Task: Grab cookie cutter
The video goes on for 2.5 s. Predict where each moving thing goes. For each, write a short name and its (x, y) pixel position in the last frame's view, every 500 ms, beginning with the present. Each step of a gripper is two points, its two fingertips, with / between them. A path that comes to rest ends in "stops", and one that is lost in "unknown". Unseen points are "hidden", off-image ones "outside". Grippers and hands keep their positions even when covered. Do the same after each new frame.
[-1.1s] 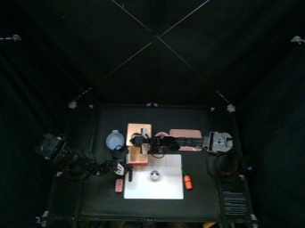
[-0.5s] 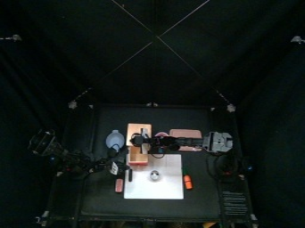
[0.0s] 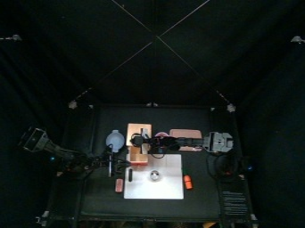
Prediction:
left gripper: (131, 166)/(131, 163) (128, 162)/(128, 159) (128, 162)/(128, 159) (128, 161)/(128, 158) (128, 159)/(128, 156) (128, 159)/(128, 155)
right gripper: (131, 140)/(131, 142) (127, 139)/(127, 141) (143, 152)/(143, 154) (161, 158)/(161, 159) (166, 159)/(166, 160) (165, 157)/(165, 160)

